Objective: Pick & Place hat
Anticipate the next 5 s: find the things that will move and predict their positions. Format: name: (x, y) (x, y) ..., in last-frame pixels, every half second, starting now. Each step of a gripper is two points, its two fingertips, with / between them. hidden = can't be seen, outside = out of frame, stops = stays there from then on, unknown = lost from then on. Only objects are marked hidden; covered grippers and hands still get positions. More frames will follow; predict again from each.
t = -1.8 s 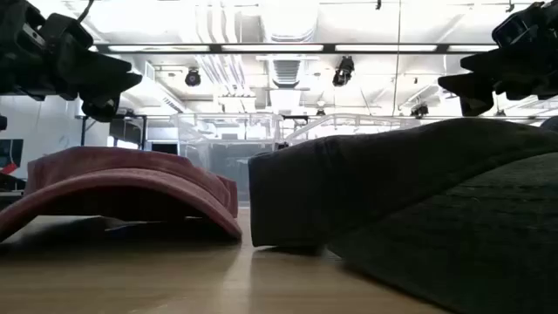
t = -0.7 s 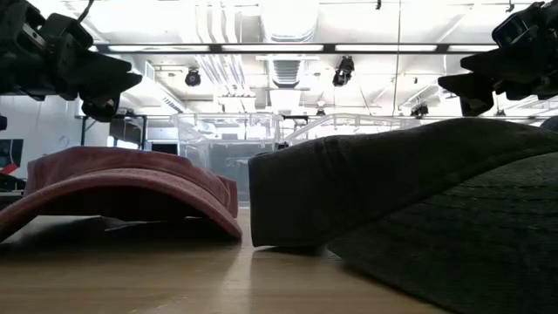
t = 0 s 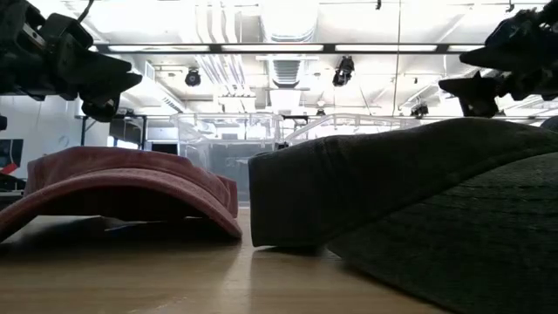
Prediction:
pink visor: (118, 194) (118, 194) (118, 194) (118, 194) (118, 194) (118, 194) (113, 194) (113, 194) (106, 194) (100, 194) (94, 194)
dark green visor: (432, 214) (432, 214) (432, 214) (430, 215) (428, 216) (425, 218) (408, 215) (406, 215) (394, 216) (381, 217) (371, 218)
blue-gray visor: (545, 166) (545, 166) (545, 166) hidden hidden hidden hidden hidden (418, 157) (418, 103) (414, 66)
robot's left gripper: (137, 82)/(128, 73) (137, 82)/(128, 73) (142, 80)/(135, 71) (148, 68)/(146, 53) (183, 26)/(181, 7) (297, 83)/(304, 66) (365, 143)/(379, 127) (385, 177)/(400, 161) (424, 128)/(433, 114) (407, 74)/(407, 74) outside
robot's right gripper: (459, 60)/(441, 84) (459, 37)/(454, 73) (493, 99)/(523, 134) (505, 70)/outside outside (543, 209)/outside (514, 224)/(555, 253) (503, 220)/(539, 248) (495, 218)/(532, 246) (498, 72)/(518, 119) (506, 10)/(507, 60)

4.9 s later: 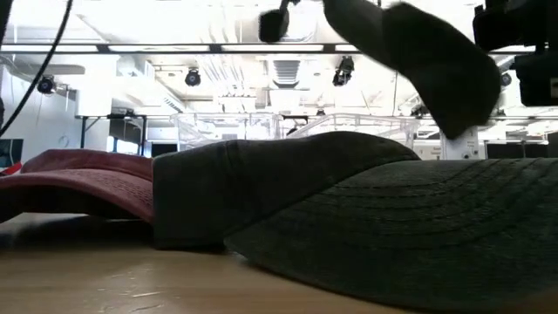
pink visor: (94, 194) (94, 194) (94, 194) (94, 194) (94, 194) (90, 194) (71, 194) (75, 194) stops
dark green visor: (371, 218) (371, 218) (371, 218) (371, 218) (371, 218) (360, 216) (310, 208) (278, 178) (322, 89) (358, 48) (353, 124)
blue-gray visor: (418, 59) (396, 95) (374, 130) (351, 166) (351, 166) (351, 166) (351, 166) (351, 166) (351, 166) (352, 167) (353, 172)
robot's left gripper: outside (301, 40)/(301, 40) (331, 94)/(332, 94) (318, 64)/(329, 56) (313, 32)/(319, 16) (266, 150)/(264, 141) (231, 182)/(222, 175) (295, 129)/(293, 110) outside outside (167, 50)/(170, 43)
robot's right gripper: (512, 13)/(517, 63) (480, 74)/(494, 109) (477, 82)/(492, 116) (479, 81)/(493, 115) (520, 95)/(545, 140) outside (405, 150)/(465, 224) (373, 146)/(392, 172) outside (387, 13)/(387, 13) (363, 100)/(365, 101)

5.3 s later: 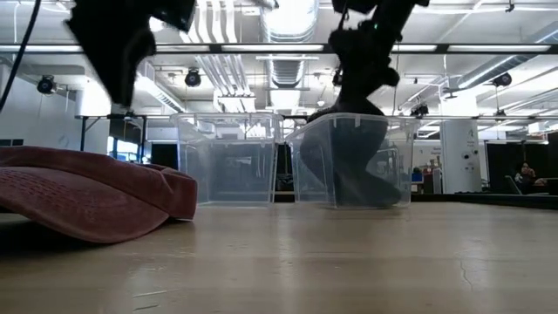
pink visor: (77, 194) (86, 195) (182, 196) (205, 196) (188, 188) (158, 155) (184, 155) (209, 156) (224, 156) stops
dark green visor: (344, 140) (337, 142) (337, 142) (337, 142) (337, 142) (337, 143) (338, 146) (339, 148) stops
robot's left gripper: (128, 107)/(121, 105) (98, 194)/(82, 187) (228, 180)/(236, 170) (210, 109)/(208, 101) (146, 205)/(138, 198) (207, 93)/(203, 66) outside outside outside outside (188, 14)/outside
robot's right gripper: (339, 104)/(346, 108) outside/(376, 6) (427, 20)/(455, 62) (286, 90)/(336, 156) (201, 146)/(237, 199) (233, 94)/(244, 112) outside (258, 65)/(258, 65) (220, 51)/(234, 68) outside/(323, 5) outside/(439, 27)

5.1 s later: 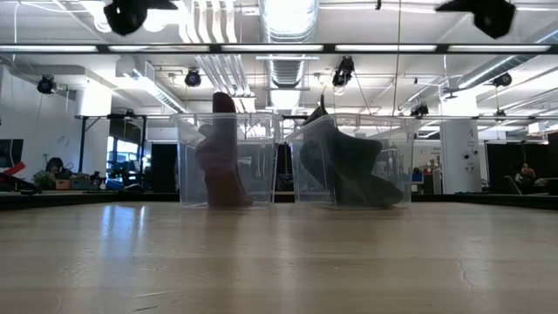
robot's left gripper: (179, 5)/outside outside (128, 23)/(119, 4) (142, 87)/(140, 75) (144, 92)/(142, 80) (129, 70)/(113, 59) (138, 81)/(126, 72) stops
robot's right gripper: outside/(436, 11) outside/(411, 3) outside/(418, 21) (438, 57)/(419, 81) (451, 117)/(434, 136) (452, 119)/(435, 139) (452, 119)/(435, 138) (462, 106)/(441, 127) (486, 43)/(451, 62) stops

